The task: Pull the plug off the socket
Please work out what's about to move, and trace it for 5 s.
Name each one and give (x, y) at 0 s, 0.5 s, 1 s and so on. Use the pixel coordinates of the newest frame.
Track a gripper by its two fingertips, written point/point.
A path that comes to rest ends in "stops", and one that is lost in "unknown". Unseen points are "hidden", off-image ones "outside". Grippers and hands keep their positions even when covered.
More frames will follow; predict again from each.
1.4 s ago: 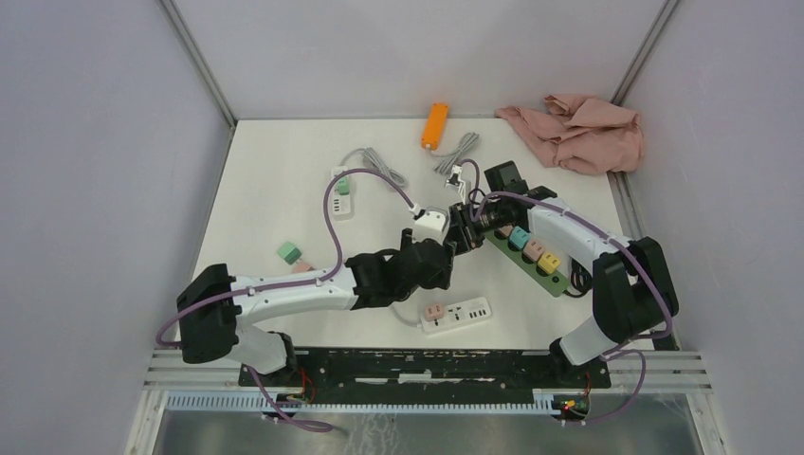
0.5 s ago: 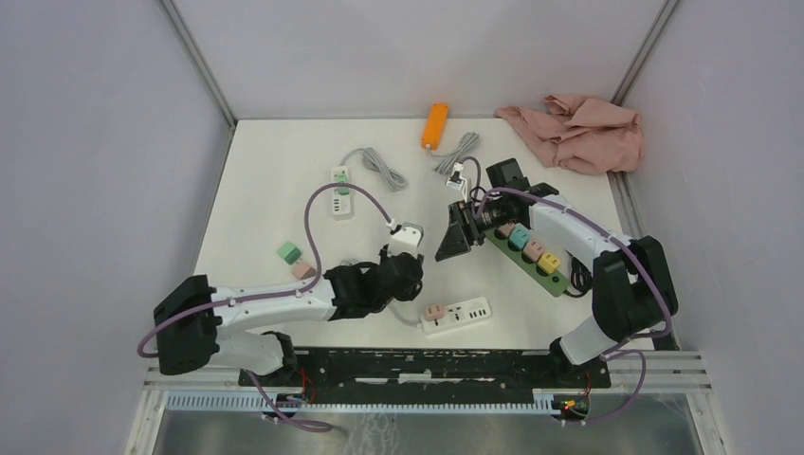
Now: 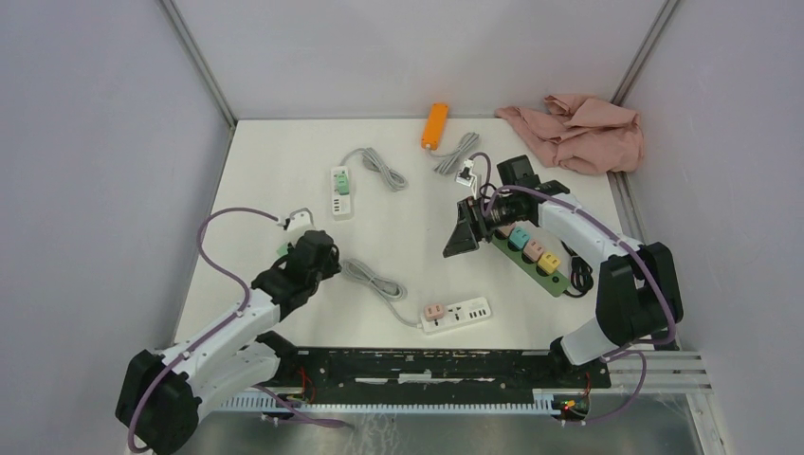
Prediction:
robot's left gripper: (322, 261)/(334, 256) (314, 266)/(325, 259) (309, 267)/(327, 256) (334, 256)/(352, 247) (362, 259)/(378, 257) (371, 260)/(385, 265) (371, 258)/(384, 267) (403, 283)/(417, 306) (420, 295)/(432, 323) (430, 297)/(441, 321) (435, 303)/(438, 311)
robot's right gripper: (444, 253)/(452, 245) (445, 252)/(453, 244) (447, 253)/(454, 245) (454, 259)/(458, 243) (457, 264)/(459, 246) (460, 268)/(460, 248) (465, 274)/(463, 249) (480, 293)/(468, 258) (481, 295)/(470, 259) (479, 300)/(467, 264) (476, 306)/(463, 270)

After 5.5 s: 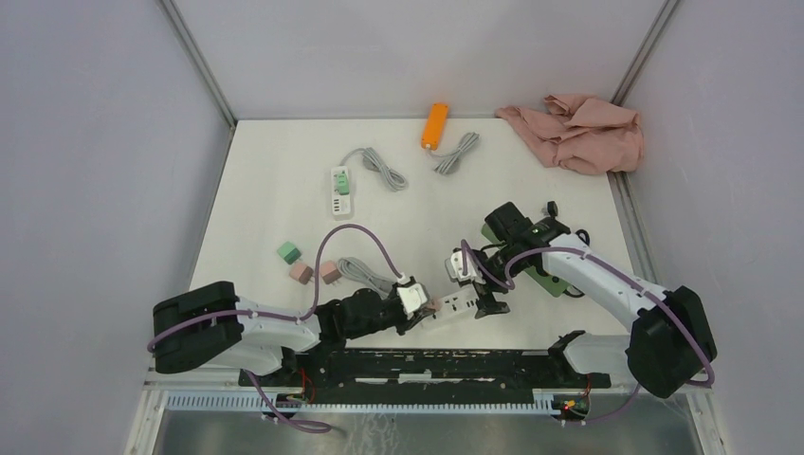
pink plug cube: (432, 305) (431, 304) (426, 303) (418, 300) (416, 298) (414, 295) (410, 291) (406, 288) (402, 286) (387, 277) (369, 265)
large white power strip: (454, 308) (452, 305) (447, 302) (440, 299) (438, 299) (435, 299) (432, 296) (428, 293) (424, 292) (409, 282) (390, 268)
bundled grey cable: (369, 277) (368, 275) (366, 275) (359, 273) (357, 272) (355, 271) (352, 268) (351, 268) (350, 268) (348, 270) (344, 273)
robot's left gripper: (431, 300)/(435, 308) (431, 299)/(434, 307) (428, 297)/(432, 306) (417, 295)/(421, 303) (422, 292)/(426, 300) (415, 289)/(420, 296) (410, 286)/(415, 293) (404, 282)/(409, 289) (398, 281)/(403, 288) (393, 279)/(399, 285) (377, 264)/(383, 268)
robot's right gripper: (475, 316)/(459, 281) (468, 317)/(454, 283) (463, 312)/(454, 293) (453, 308)/(444, 289) (457, 309)/(449, 290) (453, 307)/(446, 289) (449, 305)/(441, 286) (444, 302)/(437, 283) (440, 300)/(432, 281) (436, 298)/(429, 279) (446, 291)/(438, 260)

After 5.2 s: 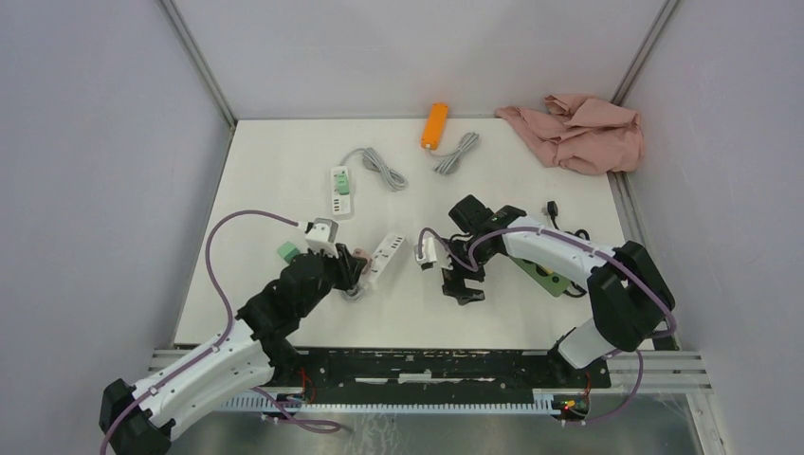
pink plug cube: (361, 259) (355, 260) hidden hidden (303, 258) (303, 258) (303, 258) (303, 258) (303, 258) (303, 258) hidden
large white power strip: (381, 261) (402, 298) (407, 307) stops
small white power strip: (342, 192) (342, 192) (342, 192) (342, 192) (342, 192) (342, 192) (342, 192) (342, 192) (363, 210) (397, 230) (419, 246)
green plug cube: (342, 185) (342, 185) (342, 185) (342, 185) (342, 185) (342, 185) hidden hidden hidden hidden (423, 243)
bundled grey cable: (382, 168) (382, 168) (382, 168) (382, 168) (382, 168) (382, 168) (382, 168) (382, 168) (415, 175) (462, 187) (495, 194)
black power cord: (572, 244) (574, 252) (575, 260) (576, 267) stops
robot's left gripper: (356, 257)/(364, 258) (350, 256)/(357, 256) (314, 247)/(321, 244) (290, 257)/(304, 240) (294, 235)/(314, 213) (322, 211)/(346, 199) (329, 198)/(354, 193) (334, 209)/(350, 207) (348, 225)/(366, 226) (384, 244)/(398, 251) (401, 255)/(412, 269)
robot's right gripper: (460, 303)/(453, 270) (465, 298)/(459, 264) (461, 297)/(456, 261) (462, 294)/(457, 258) (466, 279)/(467, 245) (461, 270)/(465, 243) (462, 269)/(467, 242) (463, 268)/(467, 241) (464, 267)/(468, 241) stops

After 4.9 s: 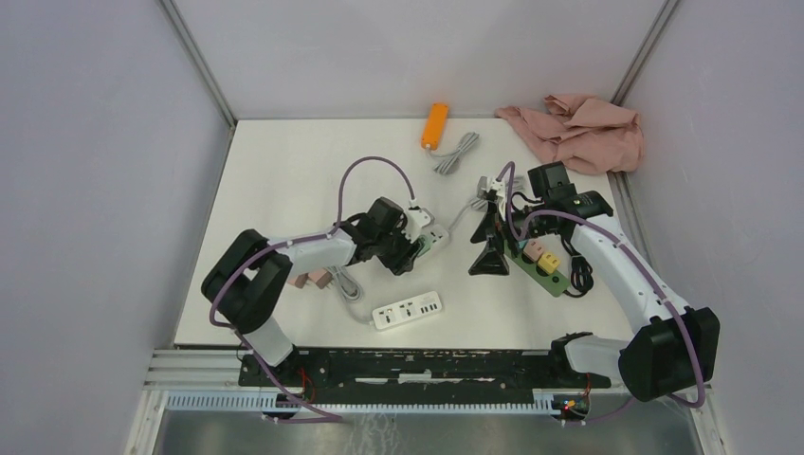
small white power strip: (420, 246) (417, 246) (415, 249) (414, 251) (412, 253) (412, 255) (413, 258) (413, 260) (418, 260) stops
green plug cube: (423, 243) (423, 243) (422, 243) (421, 244) (420, 247) (421, 250) (423, 253) (425, 256) (429, 256) stops
black power cord: (579, 273) (579, 273) hidden (579, 273) (579, 273) hidden hidden hidden hidden hidden (573, 250)
robot's left gripper: (401, 255)/(412, 268) (395, 238)/(415, 260) (378, 256)/(401, 277) (380, 254)/(402, 275) (385, 251)/(406, 271) (394, 249)/(413, 271) (400, 256)/(416, 280) (403, 261)/(416, 279) (411, 259)/(420, 274) stops
robot's right gripper: (469, 270)/(471, 241) (477, 282)/(472, 245) (463, 259)/(444, 227) (435, 257)/(417, 237) (427, 253)/(415, 241) (424, 253)/(418, 245) (427, 261)/(421, 253) (425, 261)/(420, 252) (434, 261)/(429, 253) stops

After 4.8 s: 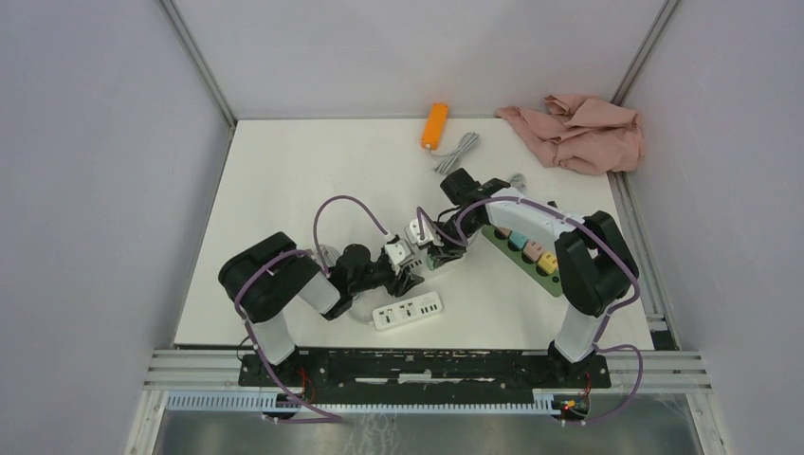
small white power strip: (420, 263) (420, 262) (421, 261) (418, 255) (417, 247) (416, 248) (416, 248) hidden hidden hidden (416, 248)
green plug cube: (433, 260) (435, 258) (437, 258) (438, 252) (449, 245) (451, 243) (449, 245) (448, 244) hidden hidden hidden
black power cord: (573, 250) hidden hidden (575, 258) (579, 272) stops
robot's left gripper: (415, 262)/(423, 277) (414, 263)/(423, 277) (417, 263)/(425, 277) (413, 263)/(422, 277) (394, 250)/(412, 265) (384, 232)/(410, 240) (403, 249)/(429, 256) (427, 249)/(460, 257) (434, 243)/(459, 251) (439, 242)/(456, 248) (397, 250)/(414, 255)
robot's right gripper: (432, 266)/(428, 257) (431, 265)/(427, 256) (436, 264)/(432, 255) (433, 258)/(430, 249) (444, 244)/(444, 235) (447, 233)/(451, 232) (444, 235)/(448, 237) (444, 237)/(448, 239) (443, 237)/(447, 239) (441, 236)/(448, 240) (443, 234)/(454, 236)

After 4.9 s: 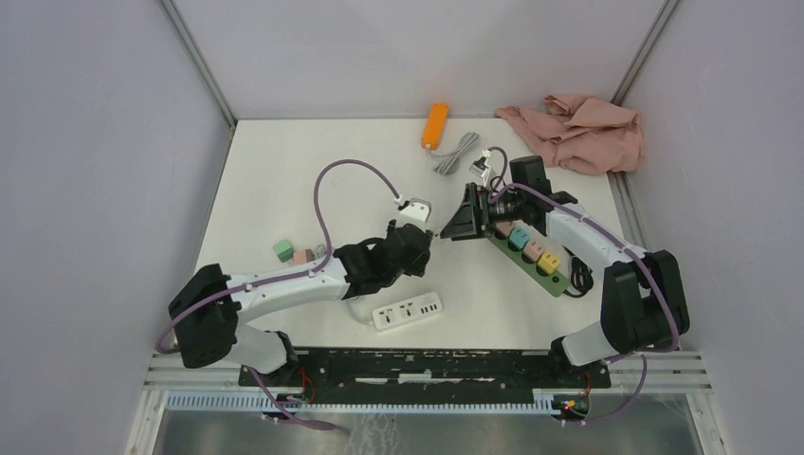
robot's left gripper: (408, 249)/(424, 254) (336, 240)/(352, 238) (299, 234)/(312, 225) (292, 244)/(307, 230) (287, 243)/(308, 221) (321, 242)/(341, 226) (384, 254)/(403, 255) (408, 263)/(432, 277) (412, 265)/(439, 284) (400, 241)/(428, 258) (406, 242)/(425, 256)
robot's right gripper: (441, 234)/(452, 237) (451, 238)/(460, 235) (452, 239)/(461, 236) (452, 239)/(461, 236) (452, 239)/(461, 236) (455, 238)/(463, 234) (457, 237)/(465, 233) (460, 234)/(468, 229) stops

